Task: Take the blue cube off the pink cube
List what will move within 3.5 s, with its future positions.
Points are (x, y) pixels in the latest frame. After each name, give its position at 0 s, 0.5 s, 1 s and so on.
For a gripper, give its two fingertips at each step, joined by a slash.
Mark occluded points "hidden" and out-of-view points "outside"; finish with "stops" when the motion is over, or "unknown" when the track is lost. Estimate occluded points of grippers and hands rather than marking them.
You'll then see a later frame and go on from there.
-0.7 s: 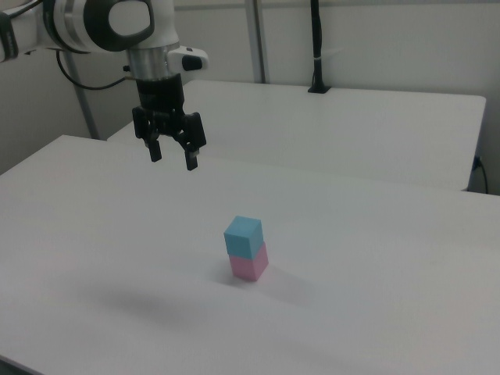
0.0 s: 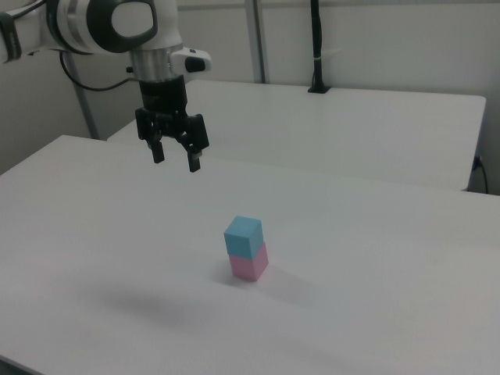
blue cube: (244, 237) (244, 237) (244, 237) (243, 237) (237, 236) (211, 229) (186, 223) (171, 219)
gripper: (196, 171)/(163, 163) (244, 199)/(208, 193) (267, 227)/(231, 224) (260, 233)/(224, 230) (255, 242)/(233, 240) (235, 219)/(213, 216) (182, 210)/(165, 208) (182, 221)/(160, 220)

